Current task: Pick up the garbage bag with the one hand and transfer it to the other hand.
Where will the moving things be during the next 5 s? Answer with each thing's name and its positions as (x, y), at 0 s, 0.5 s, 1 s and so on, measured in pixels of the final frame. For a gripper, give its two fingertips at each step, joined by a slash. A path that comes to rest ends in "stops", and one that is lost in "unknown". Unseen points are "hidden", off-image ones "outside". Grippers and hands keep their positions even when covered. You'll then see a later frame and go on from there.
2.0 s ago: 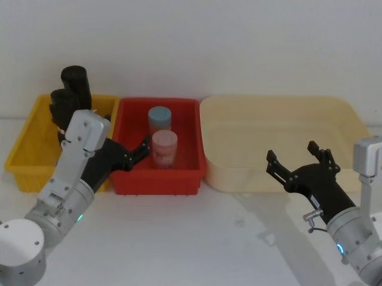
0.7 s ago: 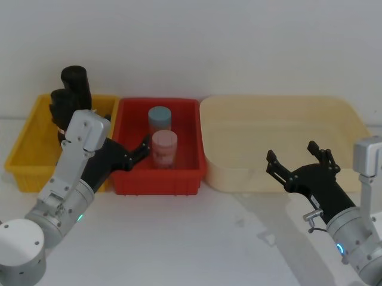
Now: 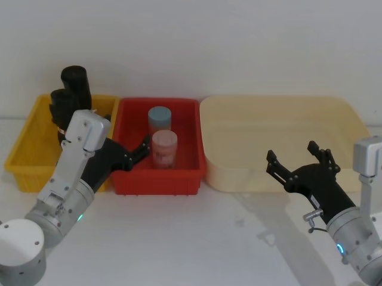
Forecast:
robot's left gripper: (112, 116)/(149, 136) (112, 116)/(149, 136) (112, 116)/(149, 136) (112, 116)/(149, 136) (112, 116)/(149, 136) (112, 116)/(149, 136) (112, 116)/(149, 136) (112, 116)/(149, 136) (112, 116)/(149, 136) (115, 114)/(152, 136) (92, 97)/(130, 123)
robot's right gripper: (269, 154)/(308, 144) (269, 154)/(309, 144) (269, 154)/(309, 144) (269, 154)/(309, 144) (269, 154)/(309, 144) (269, 154)/(309, 144) (269, 154)/(309, 144) (269, 154)/(308, 144) (269, 154)/(308, 144) (265, 152)/(303, 141) (247, 134)/(282, 121)

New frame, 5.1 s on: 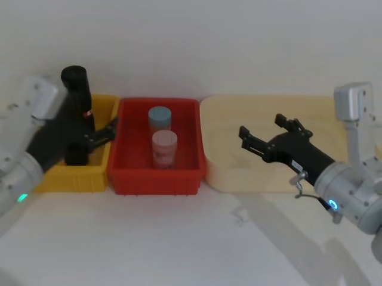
robot's left gripper: (77, 94)/(116, 119) (19, 92)/(61, 112) (7, 106)/(47, 119) (17, 112)/(55, 122) (36, 103)/(71, 113) (46, 94)/(81, 105) (57, 92)/(90, 103) (61, 91)/(93, 102) stops
robot's right gripper: (241, 130)/(276, 117) (214, 116)/(247, 102) (197, 113)/(229, 98) (195, 109)/(227, 95) (197, 104)/(230, 90) (201, 100)/(233, 86) (200, 102)/(231, 90) (178, 115)/(206, 101) (156, 132)/(183, 116) (148, 140)/(174, 121) (150, 140)/(176, 121)

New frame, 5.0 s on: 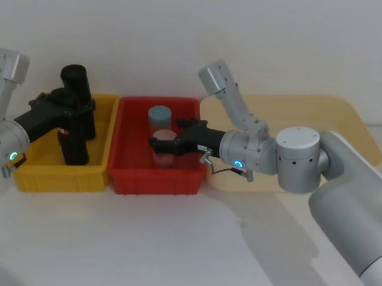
black garbage bag roll: (70, 127) (70, 127) (70, 127) (70, 127) (70, 127) (71, 126) (71, 126) (71, 126) (75, 97) (79, 67) (113, 41)
pink-lidded jar: (165, 149) (165, 149) (165, 149) (165, 149) (163, 148) (163, 148) (163, 148) (163, 148) (169, 129) (174, 110) (215, 80)
robot's left gripper: (62, 91)/(94, 102) (62, 91)/(94, 102) (62, 91)/(94, 102) (62, 91)/(94, 102) (62, 91)/(94, 102) (67, 92)/(91, 100) (70, 93)/(87, 99) (71, 93)/(85, 98) (64, 71)/(77, 75) (72, 28)/(86, 31) outside
robot's right gripper: (150, 140)/(176, 121) (147, 144)/(172, 126) (146, 145)/(171, 127) (147, 144)/(169, 127) (150, 141)/(166, 129) (150, 141)/(166, 129) (150, 141)/(166, 129) (150, 141)/(166, 129) (149, 127)/(166, 114) (162, 97)/(179, 84) (203, 67)/(222, 54)

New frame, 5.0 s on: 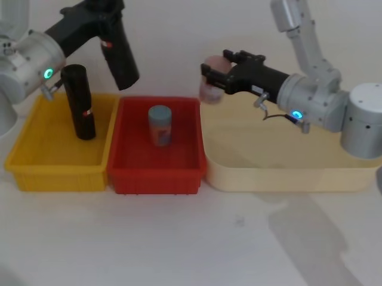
black garbage bag roll: (113, 41) (149, 36) (174, 39) (182, 41) (189, 42) (195, 43) stops
pink-lidded jar: (215, 80) (254, 71) (275, 75) (279, 95) (283, 114) (287, 130) stops
robot's left gripper: outside outside outside outside/(203, 3) (195, 1)/(208, 4) stops
robot's right gripper: (203, 67)/(222, 54) (240, 58)/(261, 46) (262, 62)/(284, 51) (276, 69)/(308, 55) (278, 72)/(313, 56) (255, 75)/(288, 55) (220, 76)/(253, 52) (218, 70)/(251, 48) (209, 69)/(242, 48) (199, 64)/(231, 42) (188, 60)/(220, 38)

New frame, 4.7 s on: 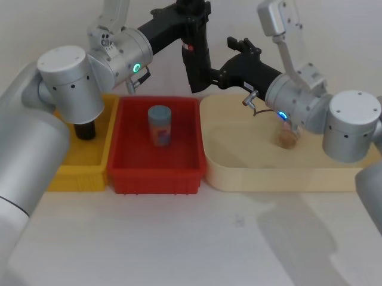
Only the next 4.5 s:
black garbage bag roll: (196, 43) (196, 43) (196, 43) (195, 43) (194, 42) (195, 42) (208, 40) (249, 44) (301, 72) (336, 147)
robot's left gripper: (196, 1)/(210, 4) (196, 1)/(210, 4) (196, 1)/(210, 4) (196, 1)/(210, 4) (196, 1)/(210, 4) (195, 0)/(212, 5) outside/(220, 7) stops
robot's right gripper: (195, 63)/(227, 41) (184, 58)/(216, 36) (175, 52)/(205, 30) (177, 46)/(195, 32) (177, 44)/(193, 33) (176, 44)/(192, 32) (188, 42)/(205, 31) (232, 41)/(249, 33) (287, 48)/(309, 41) (305, 55)/(343, 46)

